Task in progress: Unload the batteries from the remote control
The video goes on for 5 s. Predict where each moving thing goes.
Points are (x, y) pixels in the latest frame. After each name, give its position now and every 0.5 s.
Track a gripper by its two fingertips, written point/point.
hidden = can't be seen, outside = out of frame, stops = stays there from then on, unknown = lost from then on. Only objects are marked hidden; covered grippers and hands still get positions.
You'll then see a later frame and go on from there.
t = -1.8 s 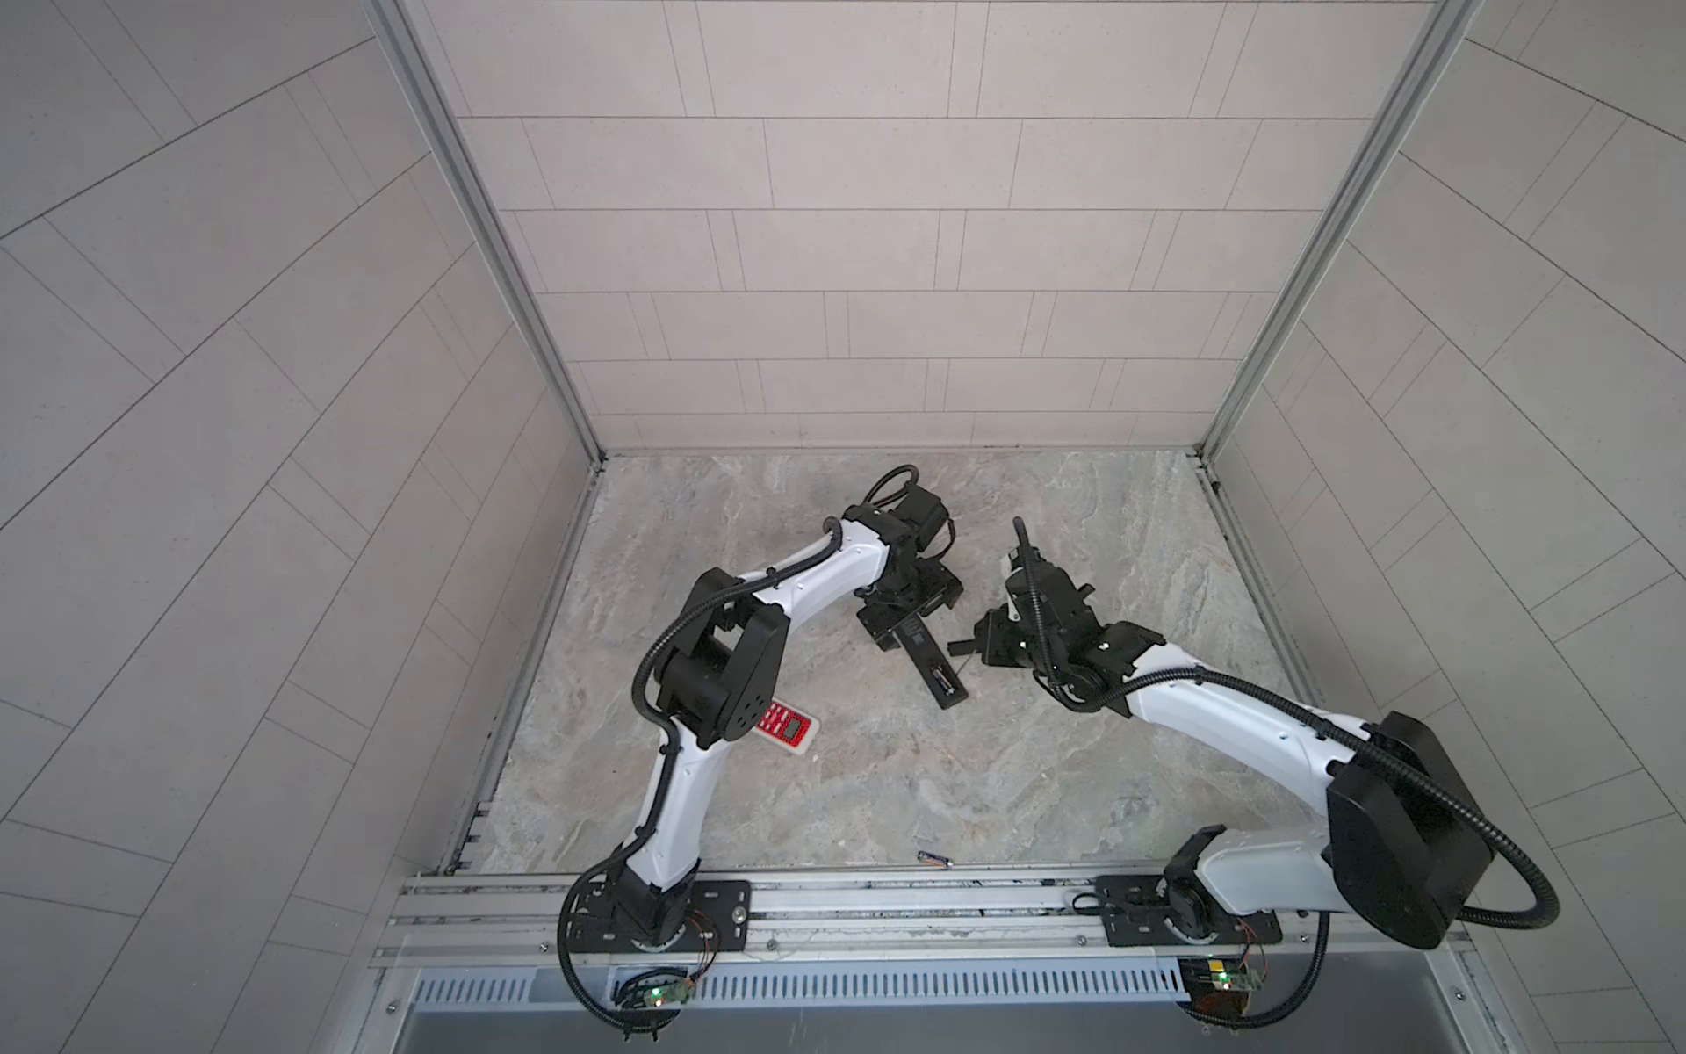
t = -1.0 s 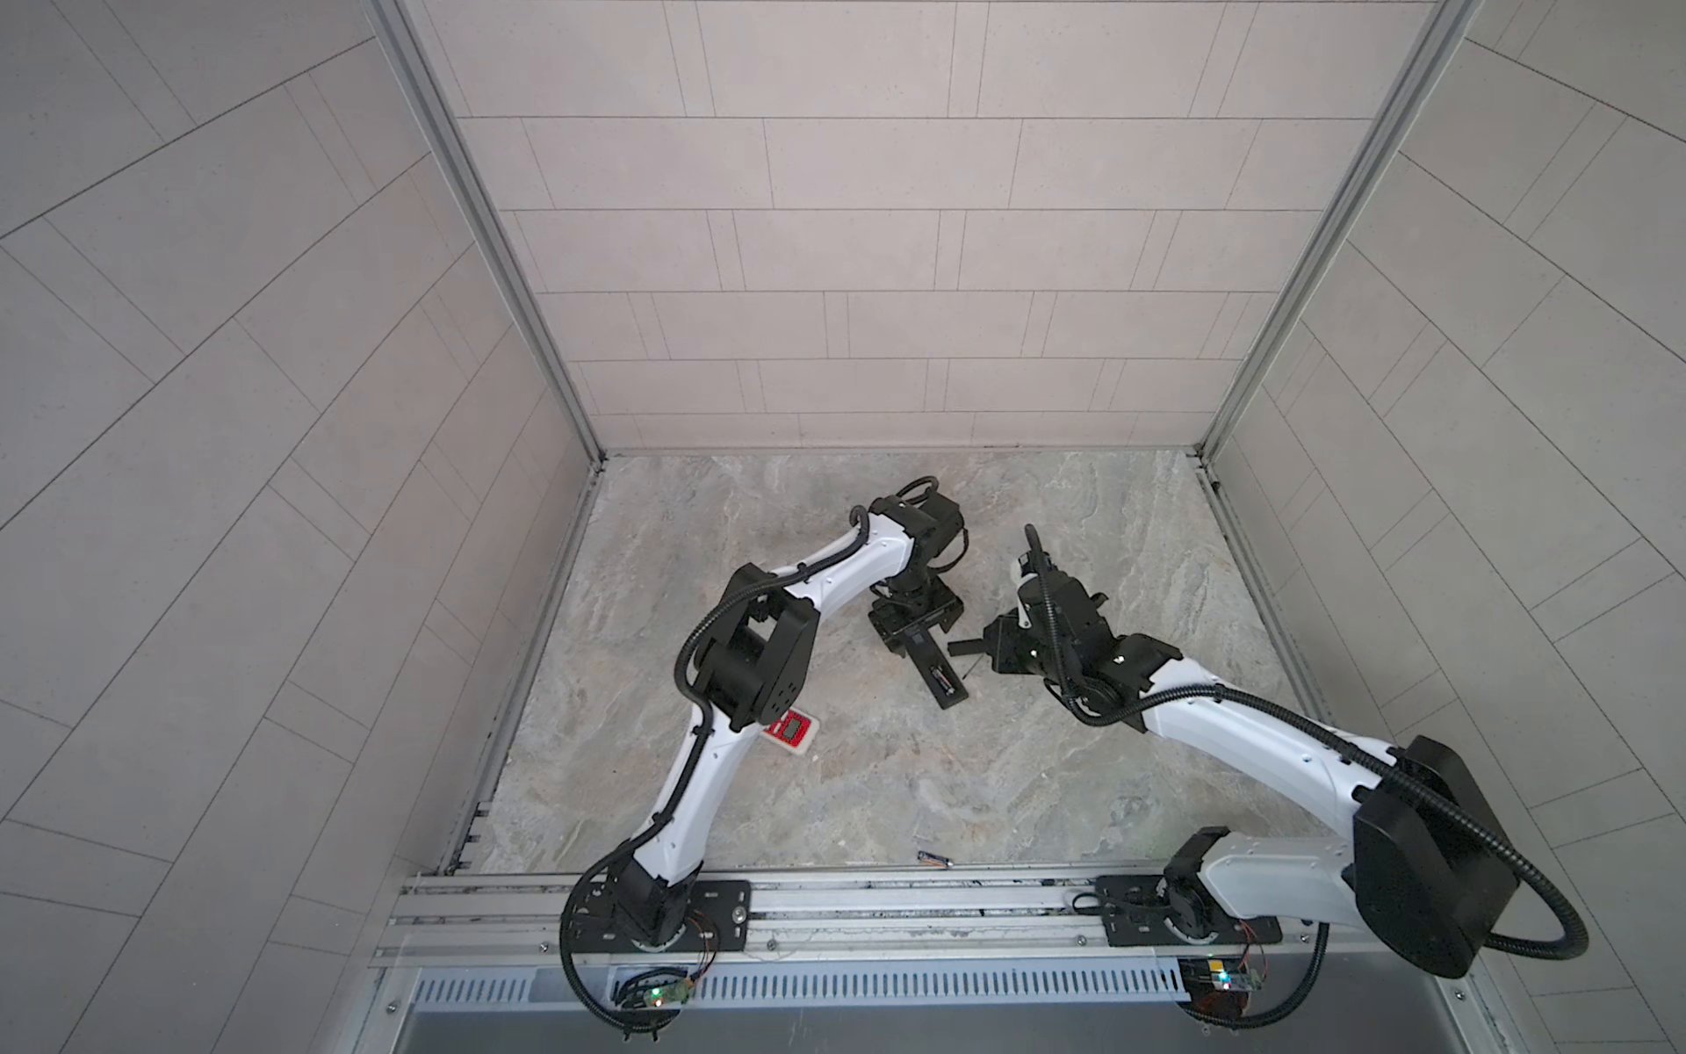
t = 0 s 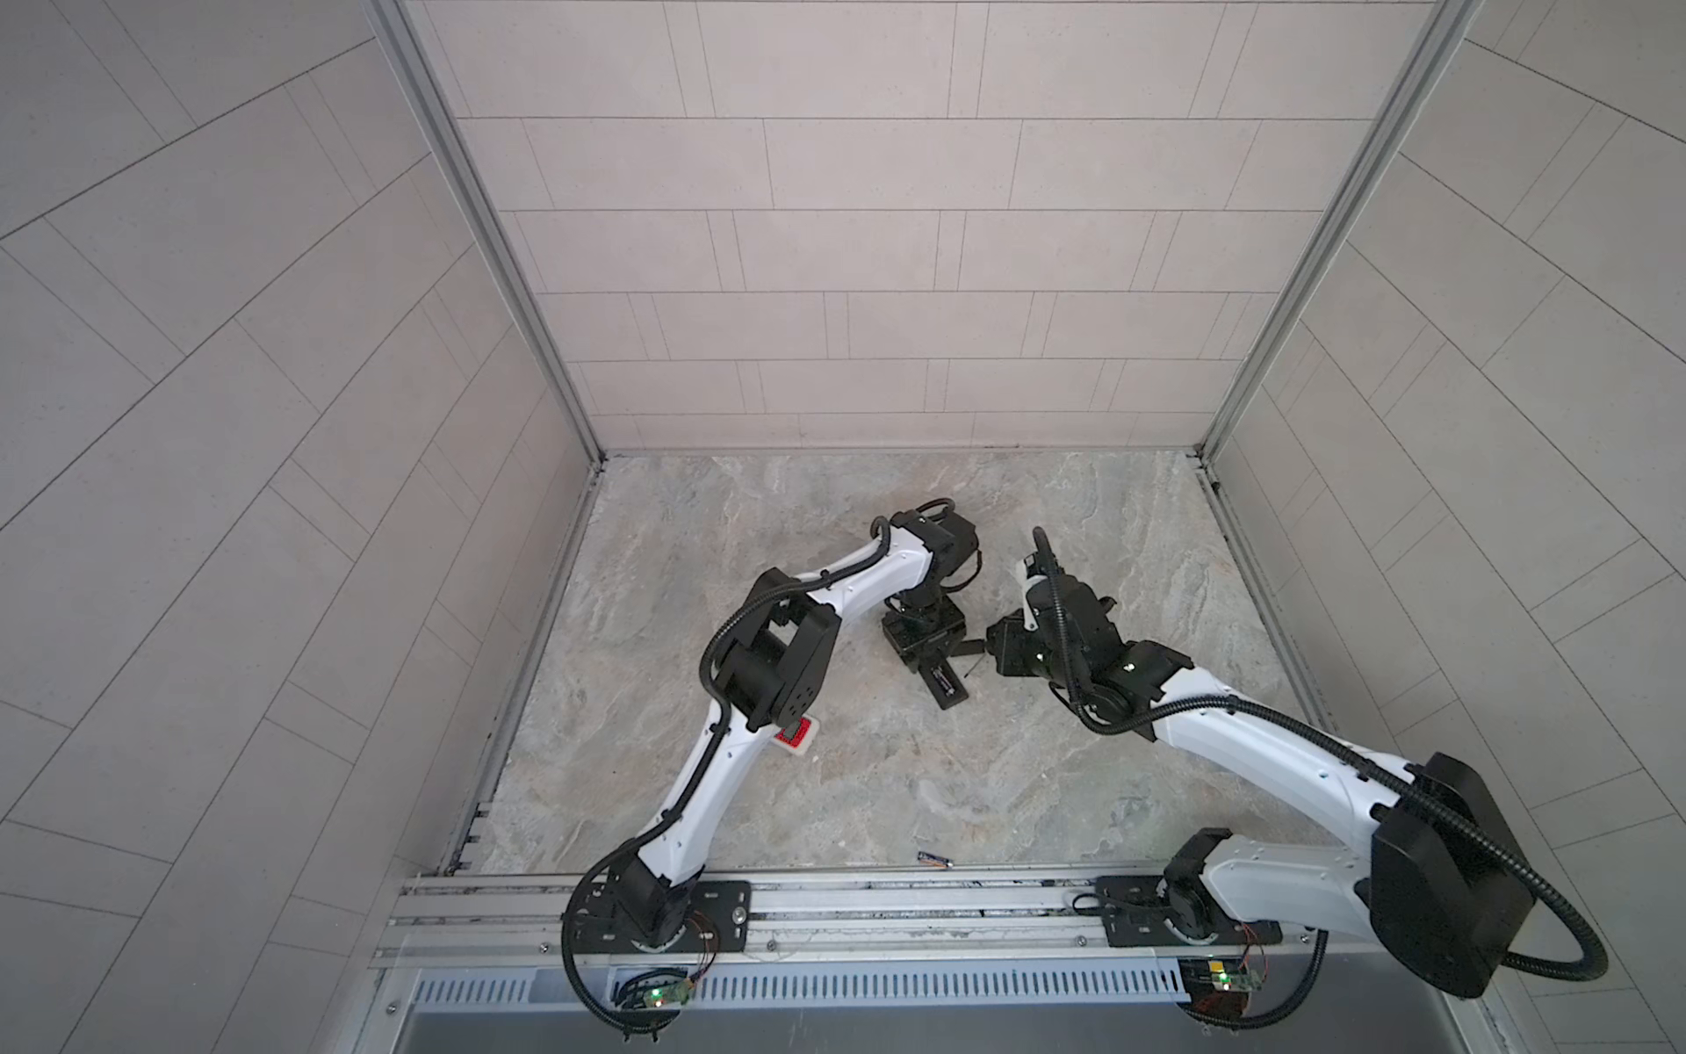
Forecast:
black remote control: (930, 659) (930, 659) (930, 656) (930, 632) (927, 619) (926, 616) stops
green-handled screwdriver: (1075, 619) (1072, 621) (1067, 622) (1046, 609) (1022, 603) (1012, 603) (1001, 603) (993, 603) (993, 603) (995, 603) (1024, 589)
left gripper: (911, 667)/(948, 648) (911, 665)/(947, 648) (911, 661)/(946, 646) (911, 643)/(943, 627) (909, 632)/(940, 614) (907, 631)/(939, 611) stops
right gripper: (996, 664)/(991, 635) (993, 664)/(986, 635) (988, 664)/(980, 635) (977, 646)/(969, 619) (969, 640)/(962, 614) (966, 640)/(958, 614) (962, 639)/(954, 614) (959, 638)/(951, 614) (959, 638)/(951, 614) (961, 638)/(953, 612) (991, 618)/(987, 592)

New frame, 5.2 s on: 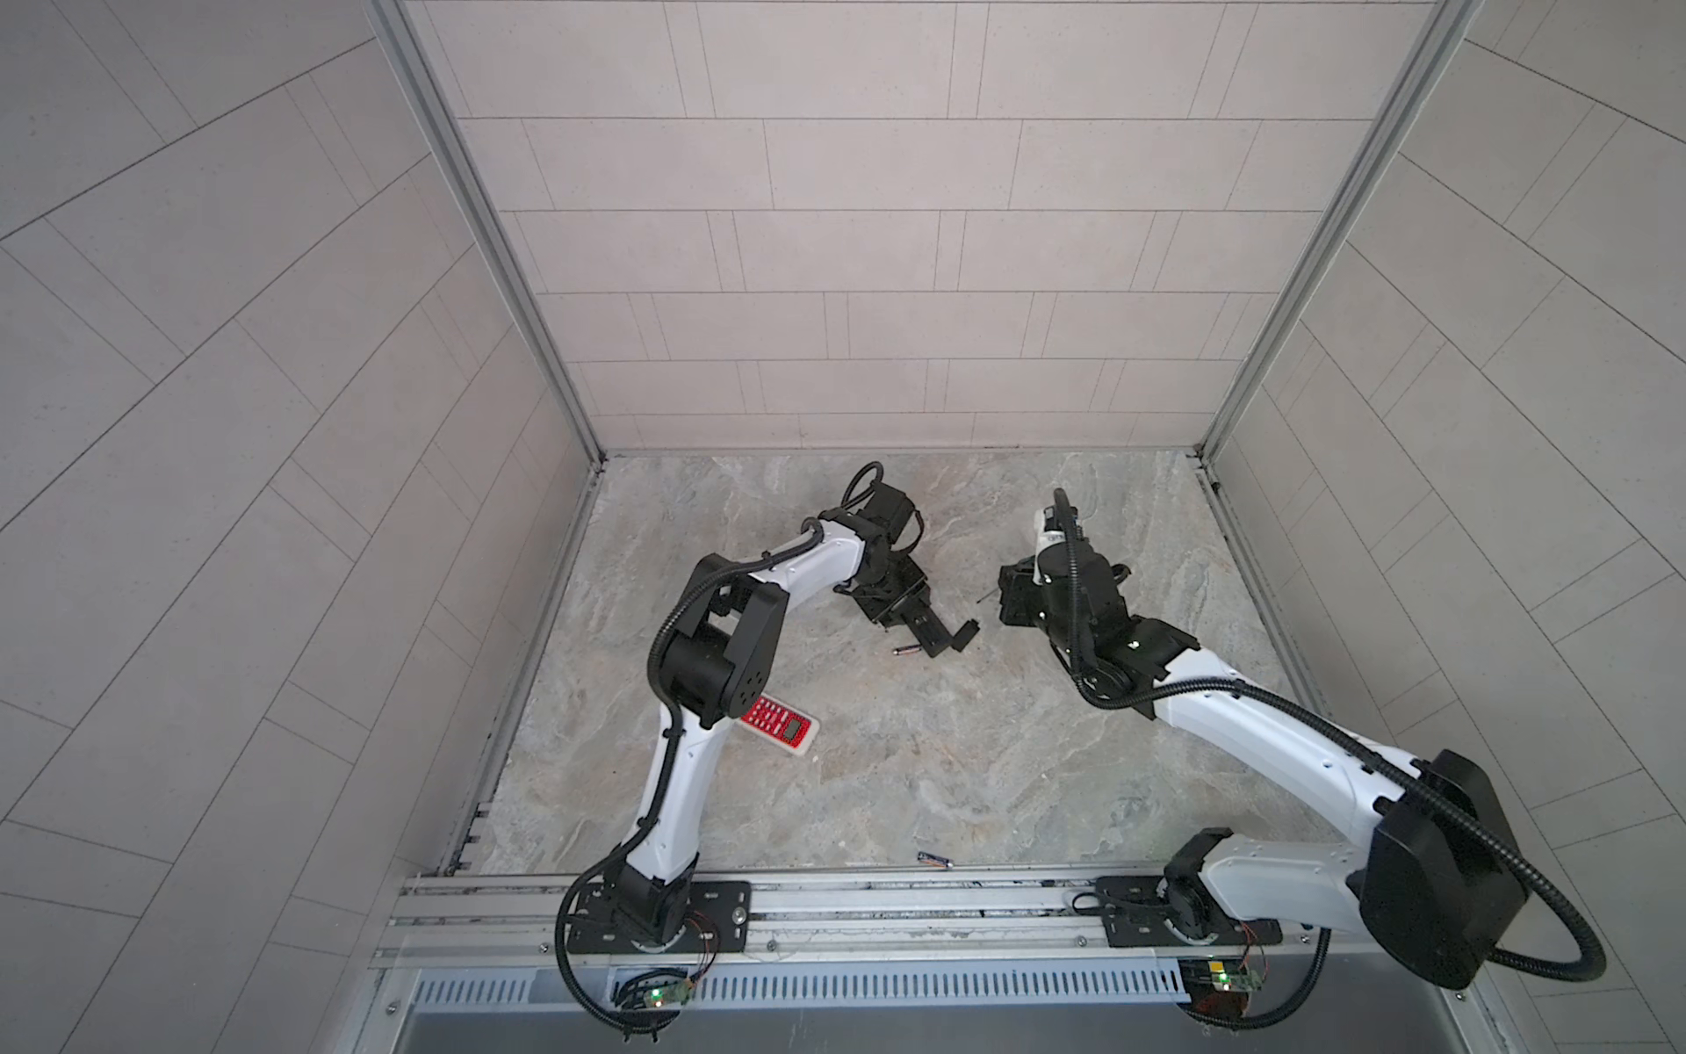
black remote control: (914, 609) (909, 601) (901, 582) (886, 573) (880, 585) stops
red and white remote control: (772, 719) (772, 719) (772, 719) (772, 719) (772, 719) (772, 719) (772, 719) (772, 719) (772, 719) (780, 715) (825, 674)
green-handled screwdriver: (1038, 582) (1070, 619) (1062, 624) (1065, 631) (1071, 634) (1075, 640) stops
left gripper: (893, 622)/(925, 603) (890, 609)/(922, 590) (882, 590)/(917, 574) (867, 584)/(902, 565) (842, 600)/(879, 580) (782, 612)/(830, 589) (723, 624)/(780, 598) (664, 668)/(716, 635) (646, 672)/(696, 638) (645, 661)/(695, 626) (677, 626)/(721, 600)
right gripper: (1006, 609)/(1004, 582) (1051, 640)/(1043, 622) (1056, 635)/(1049, 617) (1066, 638)/(1055, 619) (1077, 635)/(1059, 620) (1082, 637)/(1058, 622) (1088, 638)/(1057, 624) (873, 714)/(860, 676) (790, 749)/(786, 698) (787, 744)/(789, 700) (832, 698)/(843, 665)

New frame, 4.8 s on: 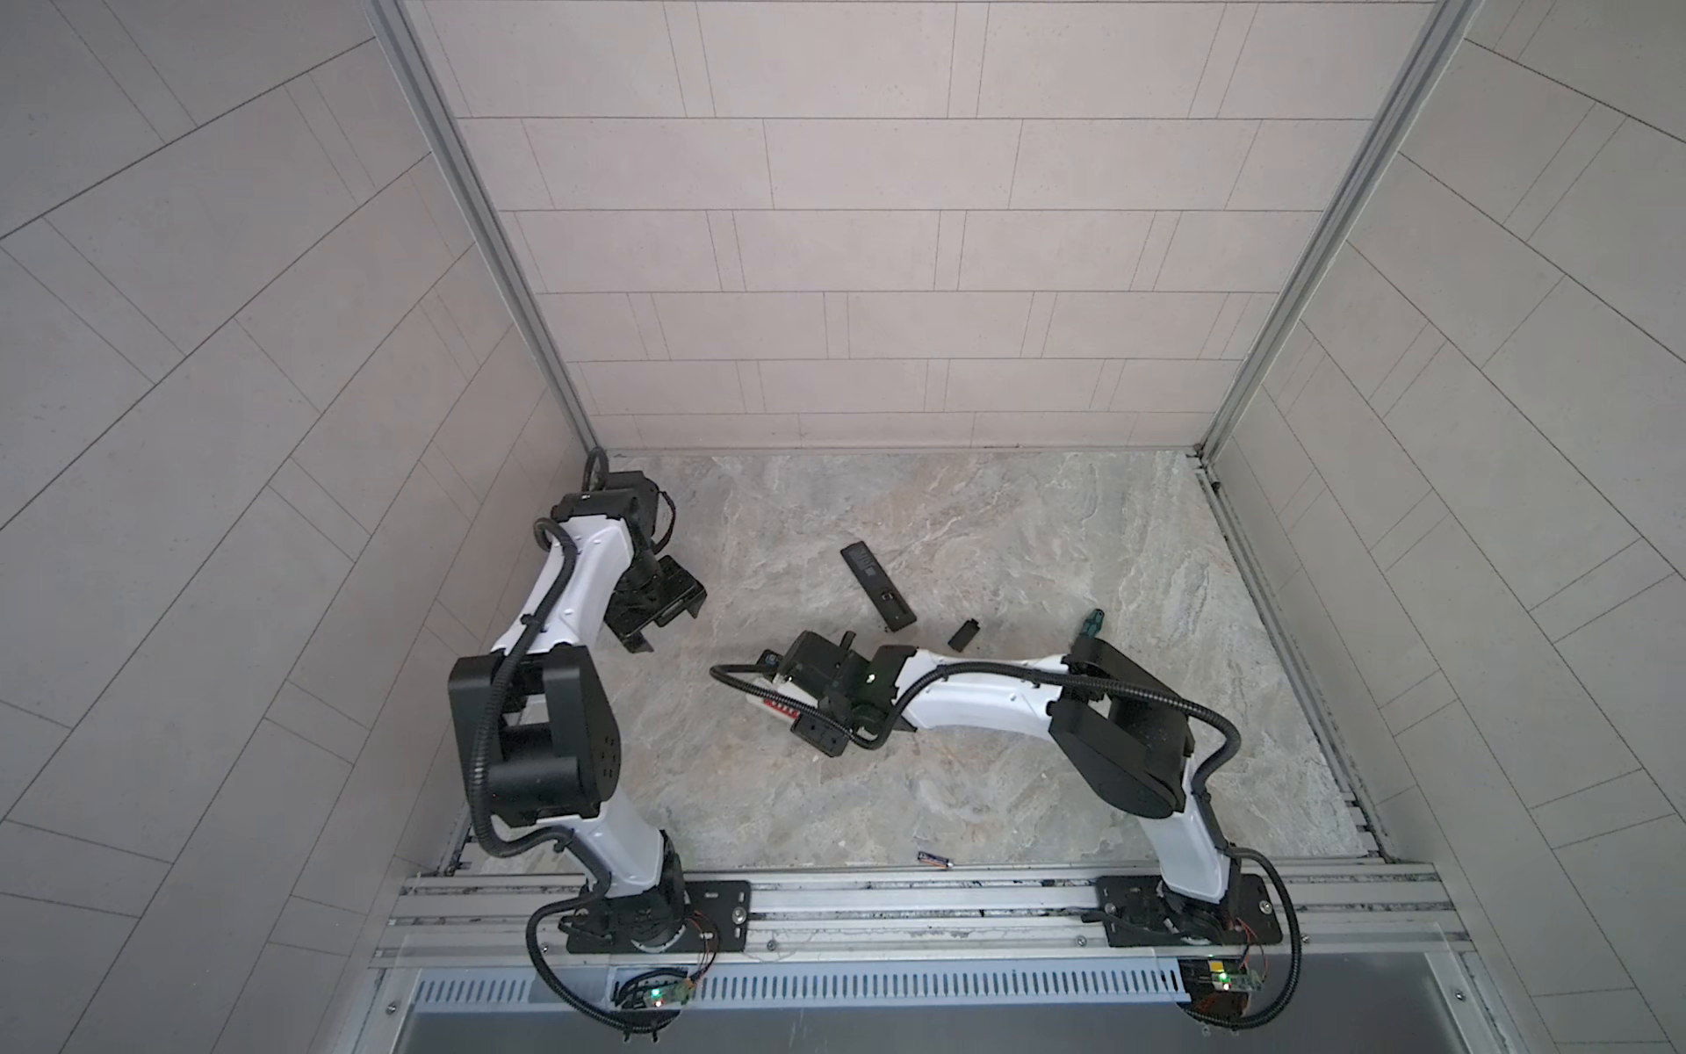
red and white remote control: (796, 706) (882, 609) (910, 611) (937, 613) (945, 621) (940, 632) (938, 632) (919, 619) (886, 561) (853, 503) (869, 507)
left gripper: (645, 651)/(695, 614) (740, 577)/(772, 572) (816, 603)/(842, 606) (892, 630)/(912, 640) (920, 638)/(938, 652) (917, 635)/(935, 651) (917, 635)/(935, 651) (896, 624)/(914, 643) (869, 577)/(896, 588) (843, 530)/(877, 532) (854, 533)/(892, 534)
right gripper: (801, 730)/(809, 693) (893, 635)/(911, 609) (922, 630)/(929, 604) (950, 624)/(947, 600) (963, 631)/(953, 605) (964, 645)/(951, 616) (964, 638)/(946, 614) (1006, 564)/(969, 538) (965, 613)/(940, 580) (925, 661)/(911, 622) (906, 641)/(893, 601)

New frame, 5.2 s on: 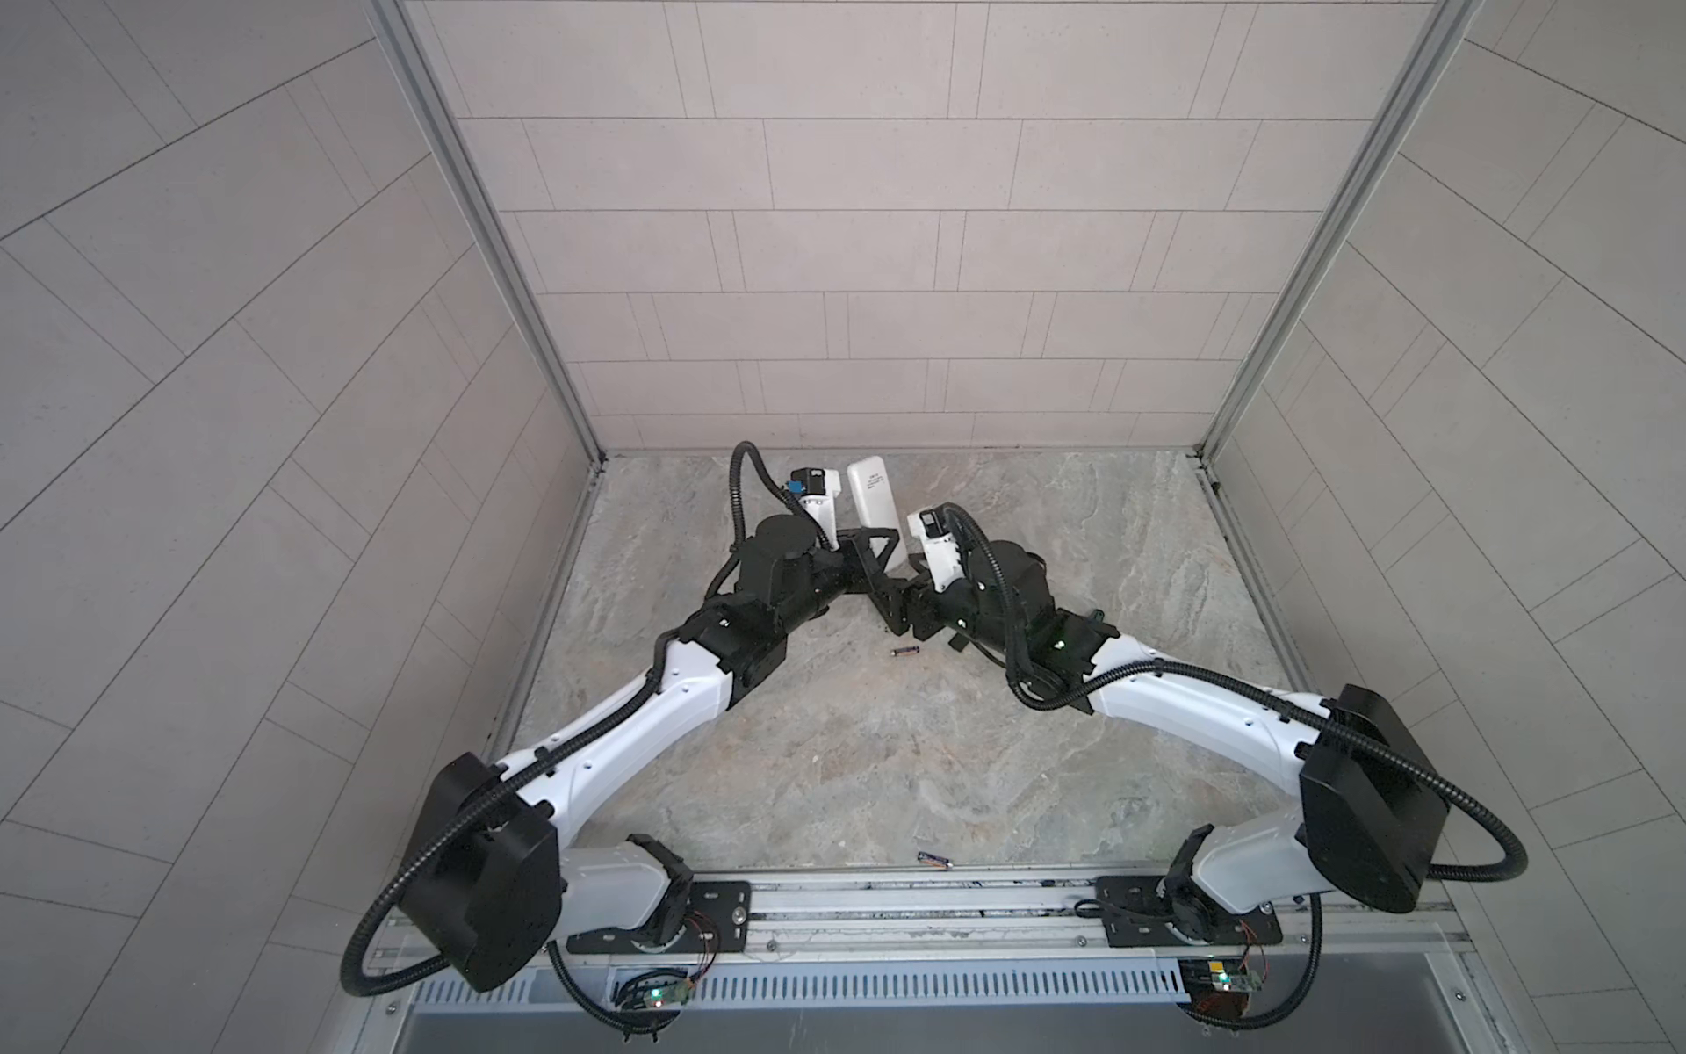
right gripper: (898, 632)/(885, 593) (893, 627)/(880, 588) (885, 586)/(872, 553) (877, 545)/(864, 519) (883, 533)/(873, 507) (885, 530)/(874, 504) (888, 530)/(877, 506) (941, 553)/(917, 501) (914, 631)/(892, 586) (893, 627)/(877, 582) (893, 622)/(875, 574)

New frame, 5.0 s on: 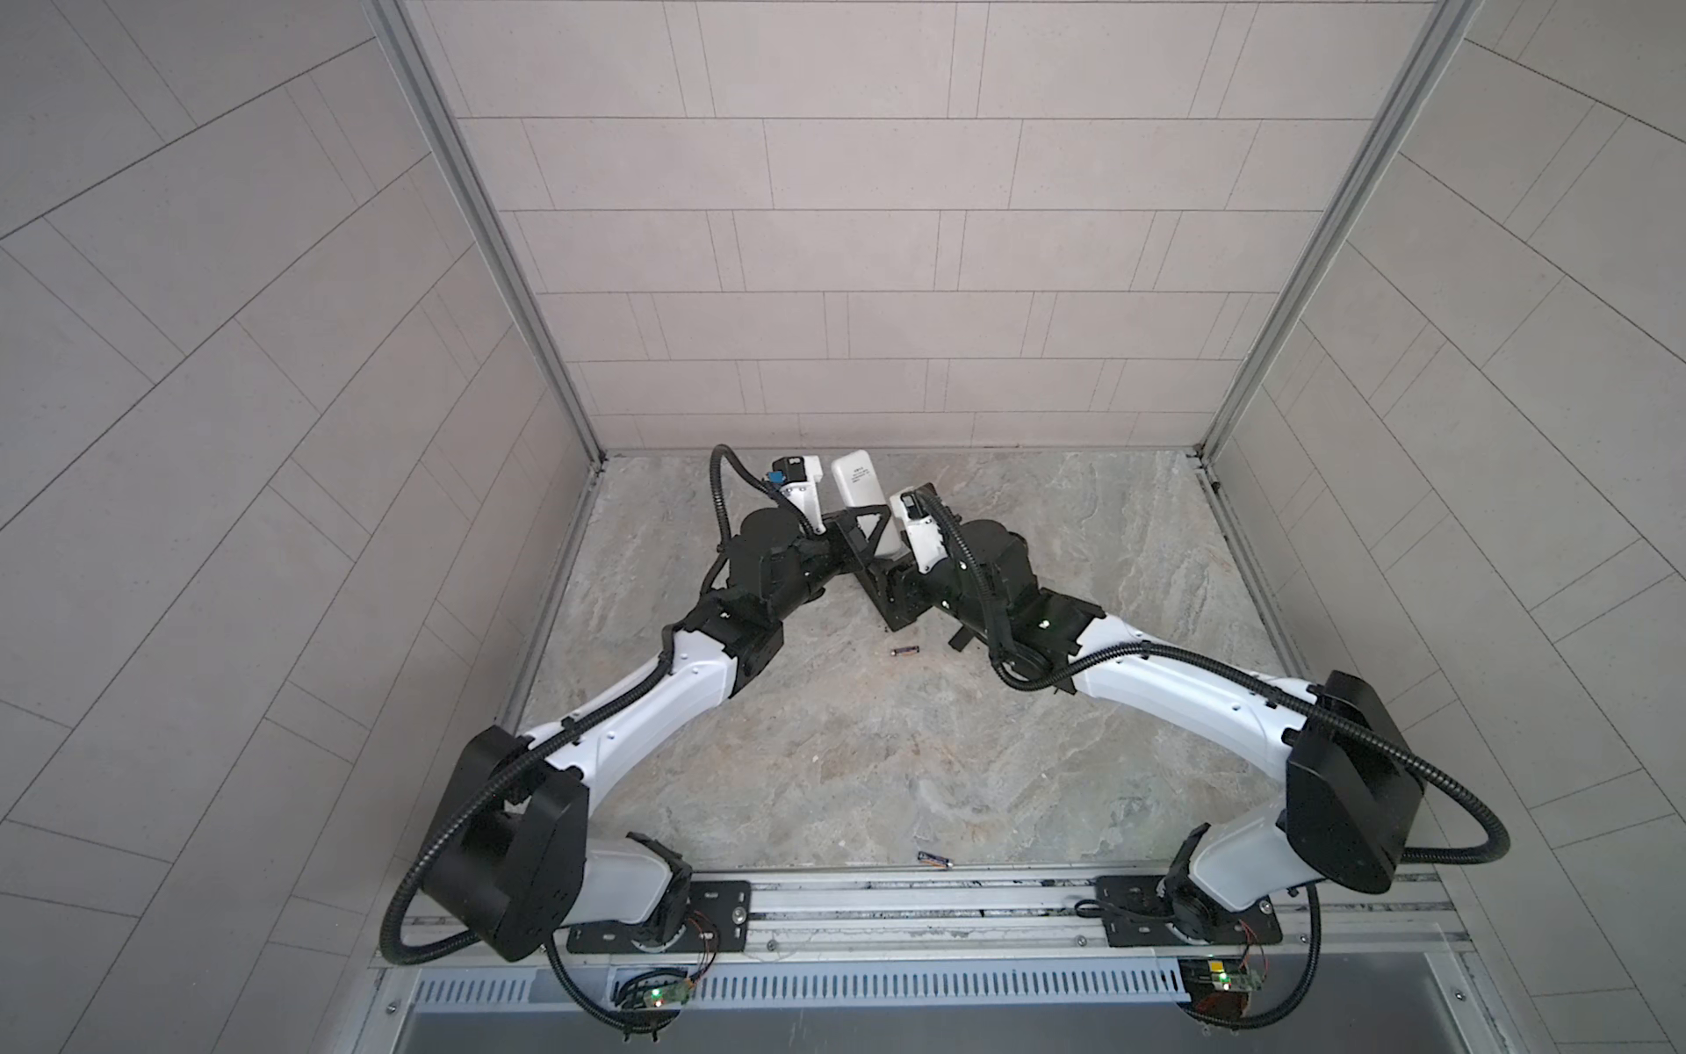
red and white remote control: (864, 503) (867, 503) (871, 516) (877, 522) (877, 519) (875, 527) (875, 542) (875, 551) (872, 553) (877, 511) (877, 511)
white battery cover: (880, 540) (882, 540) (887, 551) (890, 556) (893, 548) (890, 553) (890, 566) (890, 574) (894, 576) (906, 527) (906, 527)
right gripper: (893, 622)/(875, 574) (893, 622)/(875, 574) (900, 624)/(881, 579) (901, 630)/(888, 590) (896, 609)/(880, 564) (896, 609)/(880, 564) (905, 617)/(886, 578) (909, 617)/(890, 582) (916, 580)/(890, 544) (925, 540)/(911, 519) (914, 532)/(901, 511)

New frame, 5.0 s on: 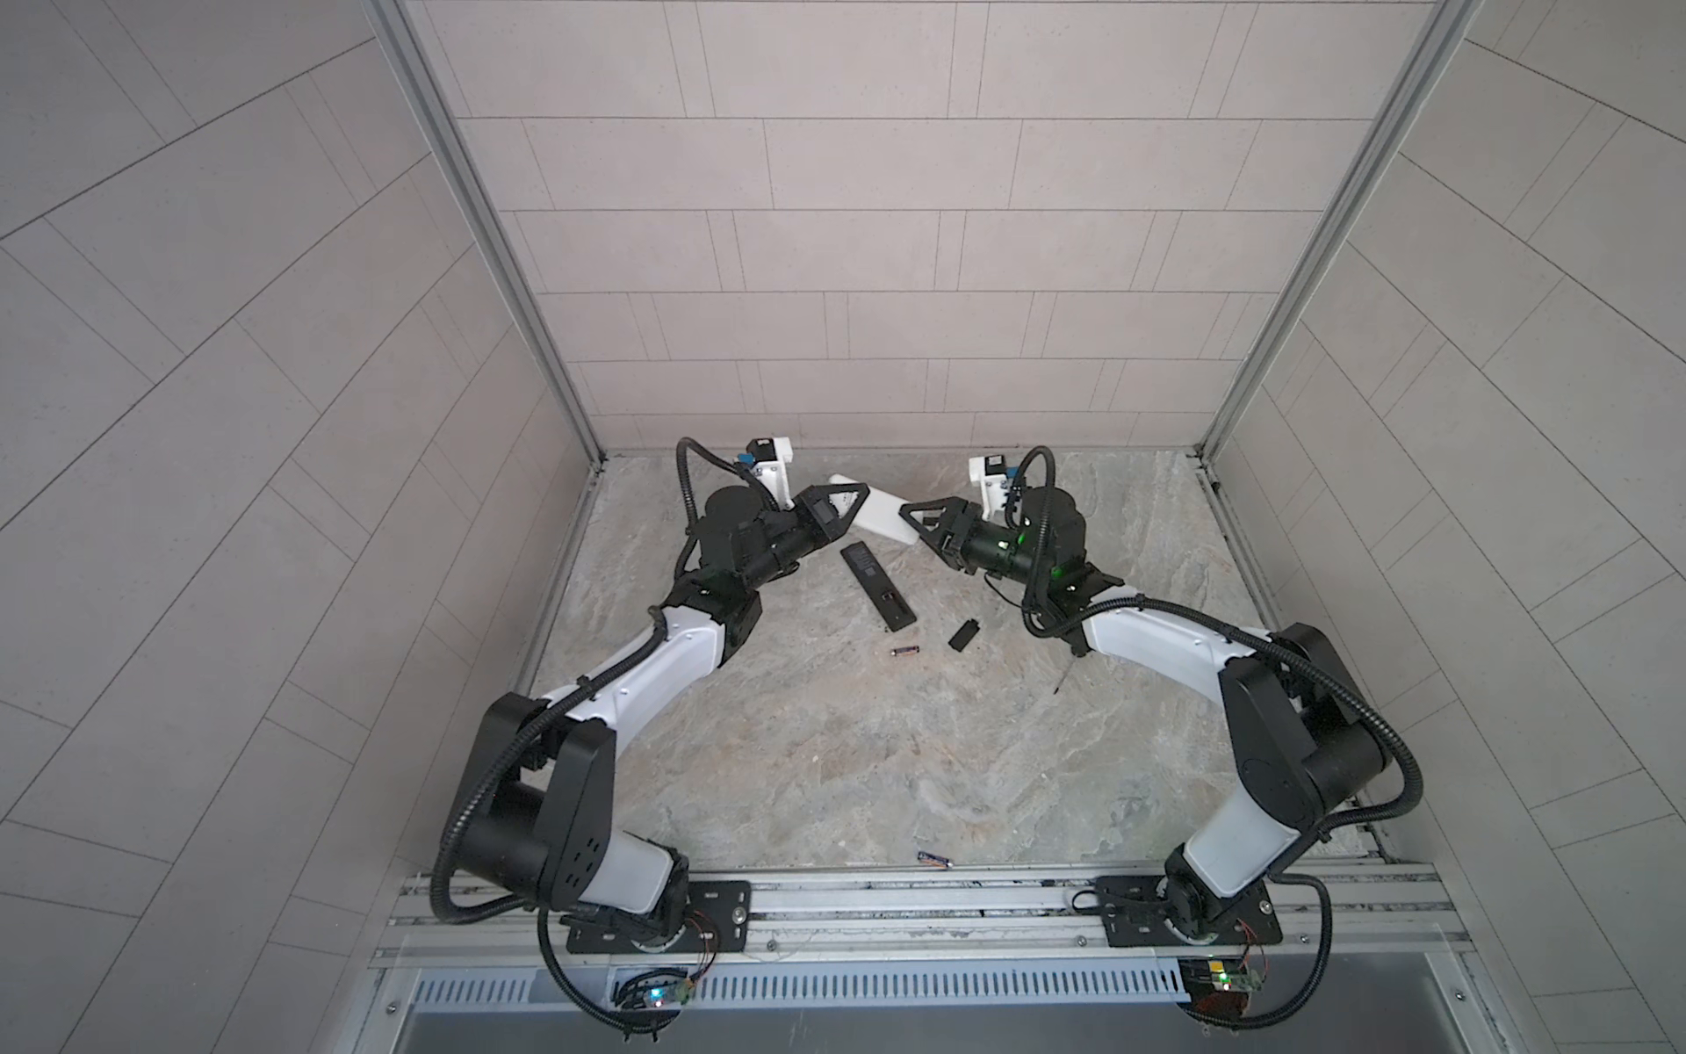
red and white remote control: (877, 511) (877, 511) (876, 517) (867, 533) (851, 565) (839, 602) (827, 638) (831, 647) (834, 654) (826, 670) (830, 675)
white battery cover: (906, 527) (906, 527) (916, 535) (937, 551) (959, 567) hidden hidden hidden (996, 664) stops
left gripper: (843, 511)/(869, 487) (840, 511)/(867, 487) (839, 516)/(866, 492) (835, 532)/(861, 509) (826, 566)/(852, 544) (816, 603)/(841, 581) (806, 641)/(829, 617) (809, 651)/(833, 627) (812, 661)/(832, 636) (804, 684)/(817, 653) (798, 680)/(817, 653)
right gripper: (914, 532)/(901, 511) (911, 532)/(898, 511) (921, 541)/(907, 521) (941, 558)/(927, 541) (962, 592)/(958, 577) (964, 631)/(975, 618) (966, 669)/(992, 659) (1008, 657)/(1038, 653) (1054, 637)/(1085, 640) (1079, 631)/(1108, 638) (1075, 617)/(1104, 627)

